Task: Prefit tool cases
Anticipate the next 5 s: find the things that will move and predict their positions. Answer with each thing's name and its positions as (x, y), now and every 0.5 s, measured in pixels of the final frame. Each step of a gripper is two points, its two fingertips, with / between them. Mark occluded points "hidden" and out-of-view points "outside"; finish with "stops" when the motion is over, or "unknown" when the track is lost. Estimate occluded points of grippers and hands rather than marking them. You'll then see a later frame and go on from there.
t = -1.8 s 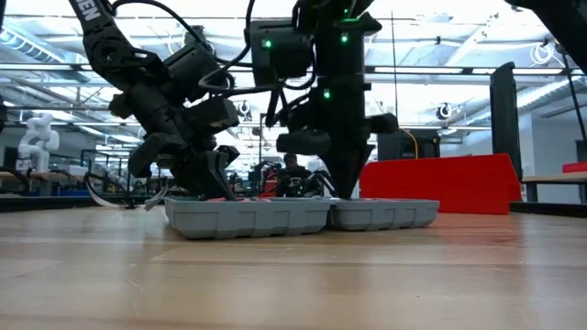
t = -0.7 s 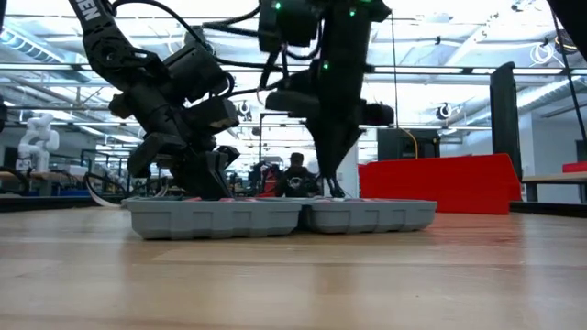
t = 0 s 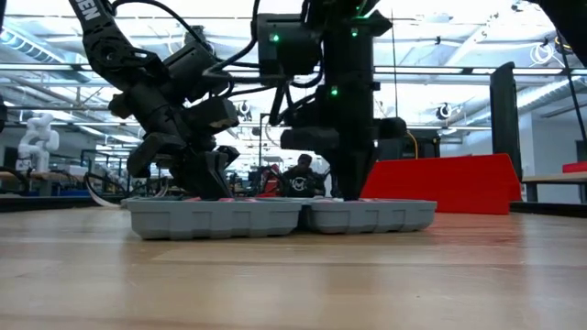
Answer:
gray plastic tool case: (280, 218) (253, 218) (230, 219) (229, 219) (228, 219) (228, 219) (231, 219) (236, 218) (240, 218) stops
robot's left gripper: (227, 215)/(227, 215) (223, 217)/(223, 217) (228, 214)/(228, 214) (228, 214)/(228, 214) (227, 215)/(227, 215) (226, 215)/(226, 215) (227, 215)/(227, 215) (227, 215)/(227, 215) (227, 215)/(227, 215) (227, 215)/(227, 215) (233, 204)/(233, 204)
robot's right gripper: (351, 205)/(351, 205) (336, 212)/(336, 212) (324, 199)/(324, 199) (327, 182)/(327, 182) (332, 205)/(332, 205) (345, 240)/(345, 240) (333, 199)/(333, 199) (327, 211)/(327, 211) (323, 179)/(323, 179) (334, 193)/(334, 193) (320, 156)/(320, 156)

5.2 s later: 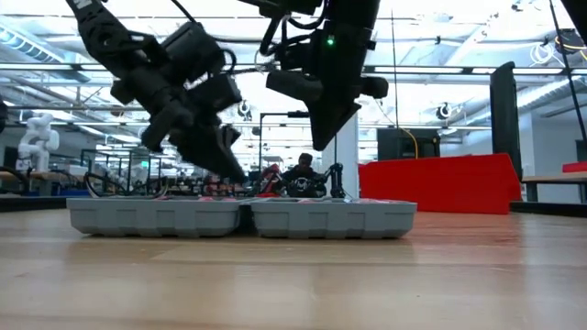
robot's left gripper: (242, 182)/(242, 182) (242, 134)/(242, 134) (236, 128)/(236, 128) (224, 134)/(224, 134) (200, 157)/(200, 157) (204, 155)/(204, 155) (214, 166)/(214, 166) (220, 202)/(220, 202) (223, 216)/(223, 216) (232, 172)/(232, 172) (207, 122)/(207, 122)
robot's right gripper: (318, 149)/(318, 149) (388, 128)/(388, 128) (384, 110)/(384, 110) (325, 131)/(325, 131) (291, 122)/(292, 122) (271, 171)/(279, 171) (268, 168)/(277, 168) (281, 134)/(289, 136) (276, 130)/(285, 133) (275, 129)/(284, 133) (233, 146)/(240, 157)

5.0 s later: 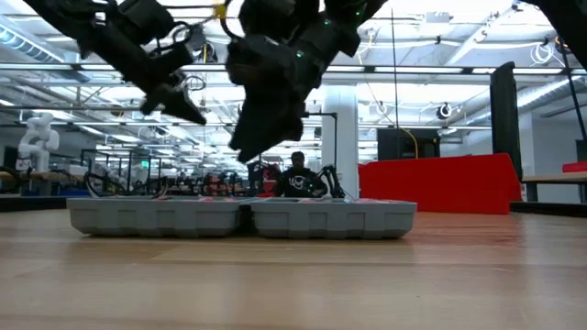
robot's left gripper: (207, 122)/(207, 122) (196, 176)/(196, 176) (202, 210)/(202, 210) (208, 215)/(208, 215) (209, 214)/(209, 214) (211, 213)/(211, 213) stops
robot's right gripper: (233, 146)/(240, 157) (176, 145)/(193, 167) (163, 155)/(184, 175) (151, 189)/(170, 199) (159, 218)/(168, 221) (161, 173)/(161, 173) (171, 179)/(178, 183) (157, 183)/(174, 192) (153, 201)/(169, 208) (151, 200)/(152, 200) (160, 154)/(160, 155)

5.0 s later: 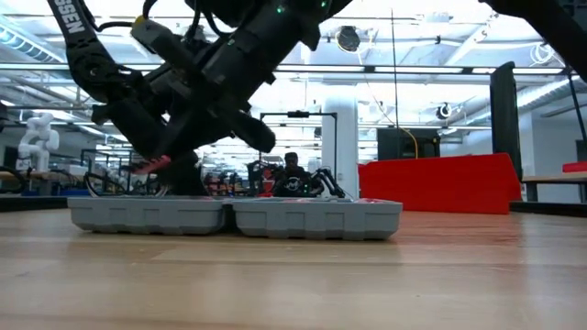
gray plastic tool case: (236, 218) (236, 218) (235, 218) (231, 218) (227, 218) (227, 218) stops
red-handled hand tool: (148, 166) (157, 175) (161, 195) (159, 196) (163, 195) (164, 197) hidden hidden hidden hidden hidden
robot's left gripper: (212, 210)/(212, 210) (206, 180)/(206, 180) (202, 142)/(202, 142) (183, 161)/(183, 161) (172, 174)/(172, 174) (167, 184)/(167, 184) (167, 184)/(167, 184) (167, 184)/(167, 184) (167, 184)/(167, 184) (167, 185)/(167, 185) (160, 189)/(160, 189)
robot's right gripper: (160, 154)/(160, 155) (177, 165)/(177, 165) (176, 183)/(176, 183) (170, 188)/(170, 188) (170, 186)/(170, 186) (164, 186)/(174, 190) (161, 169)/(177, 174) (170, 175)/(177, 178) (178, 201)/(178, 201) (159, 185)/(159, 185) (165, 161)/(165, 161)

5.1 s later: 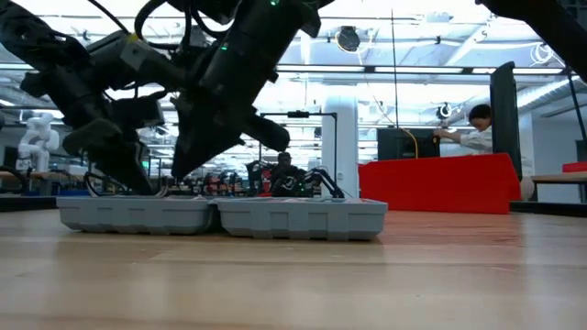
gray plastic tool case: (222, 218) (221, 218) (208, 218) (215, 219) (199, 222) (199, 222) (194, 223) (188, 224) (203, 224) (222, 224) (241, 224)
robot's left gripper: (151, 195)/(151, 195) (131, 206)/(131, 206) (136, 218)/(136, 218) (143, 215)/(143, 215) (147, 214)/(147, 214) (148, 214)/(148, 214) (147, 214)/(147, 214) (148, 214)/(148, 214) (151, 213)/(151, 213) (159, 207)/(159, 207) (159, 208)/(159, 208)
robot's right gripper: (175, 170)/(175, 170) (174, 197)/(174, 197) (152, 193)/(152, 193) (141, 198)/(141, 198) (139, 163)/(139, 163) (153, 190)/(153, 190) (151, 178)/(151, 178) (146, 219)/(146, 219) (160, 231)/(160, 231) (179, 205)/(179, 205) (186, 193)/(186, 193)

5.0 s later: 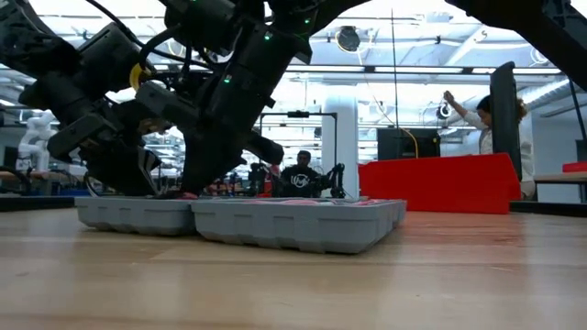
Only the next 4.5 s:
gray plastic tool case: (241, 224) (240, 224) (247, 225) (251, 226) (252, 226) (240, 228) (231, 229) (223, 229) stops
red-handled hand tool: (181, 196) (181, 198) hidden hidden hidden hidden hidden (168, 200) stops
robot's left gripper: (159, 208)/(159, 208) (160, 208)/(160, 208) (160, 208)/(160, 208) (160, 208)/(160, 208) (142, 206)/(142, 206) (159, 194)/(159, 194) (170, 190)/(170, 190) (171, 190)/(171, 190) (170, 188)/(170, 188) (181, 198)/(181, 198)
robot's right gripper: (186, 193)/(186, 193) (191, 187)/(191, 187) (196, 177)/(196, 177) (194, 196)/(194, 196) (212, 191)/(212, 191) (193, 202)/(193, 202) (165, 182)/(165, 182) (179, 202)/(179, 202) stops

